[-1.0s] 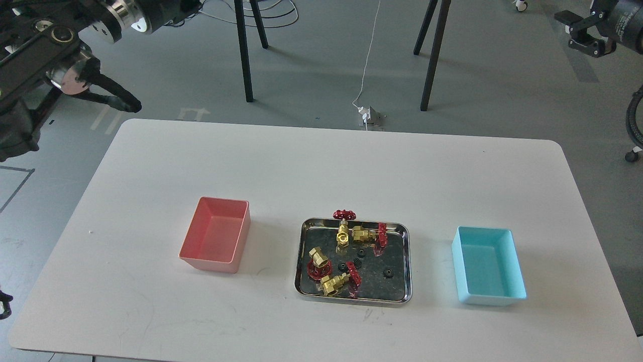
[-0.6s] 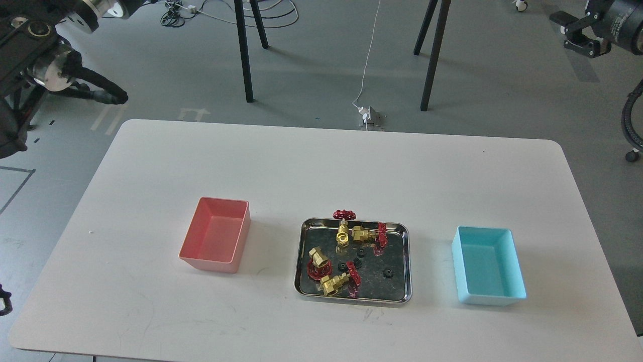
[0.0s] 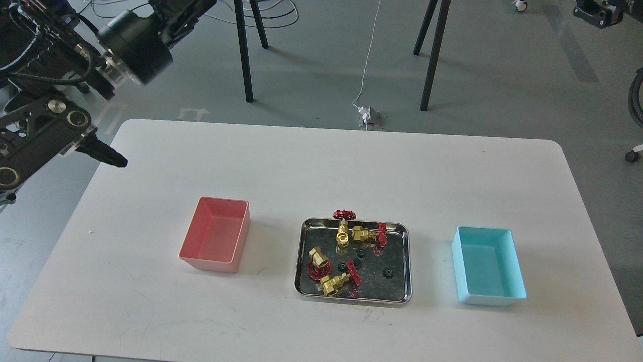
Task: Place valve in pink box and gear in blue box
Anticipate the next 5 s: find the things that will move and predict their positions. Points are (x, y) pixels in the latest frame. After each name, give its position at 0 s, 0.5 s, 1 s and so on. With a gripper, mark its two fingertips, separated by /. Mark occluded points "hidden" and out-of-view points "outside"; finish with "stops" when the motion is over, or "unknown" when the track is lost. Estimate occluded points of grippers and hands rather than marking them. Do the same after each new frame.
brass valve with red handwheel: (318, 263) (318, 263) (318, 263) (318, 263) (319, 263) (320, 263) (270, 213) (222, 205) (221, 227) (224, 234) (224, 234)
robot's left gripper: outside/(215, 18) (283, 188)/(257, 151) (317, 233)/(291, 203) (334, 264)/(310, 234) (341, 265)/(323, 244) (333, 261)/(328, 254) (304, 206)/(298, 199) (222, 200)/(215, 195) (237, 230)/(216, 218) (211, 205)/(179, 192) (128, 15)/(112, 40)
robot's right gripper: outside outside outside outside outside outside outside outside outside outside (417, 51)/(443, 76)

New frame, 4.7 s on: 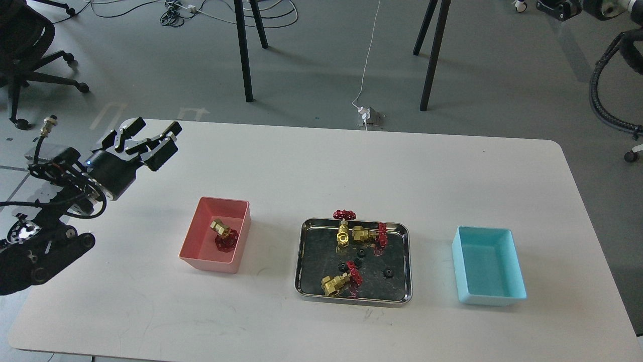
small black gear: (388, 273) (388, 273) (388, 273) (388, 273) (388, 273) hidden hidden hidden hidden hidden (450, 256)
robot's left gripper: (161, 107)/(128, 107) outside outside outside outside outside outside outside outside outside outside
robot's right gripper: outside (399, 203)/(429, 187) (407, 270)/(424, 236) (385, 281)/(396, 249) (381, 290)/(390, 259) (380, 289)/(386, 265) (383, 287)/(388, 263) (385, 284)/(388, 268) (388, 275)/(389, 269) (380, 263)/(381, 260) (461, 256)/(462, 253)

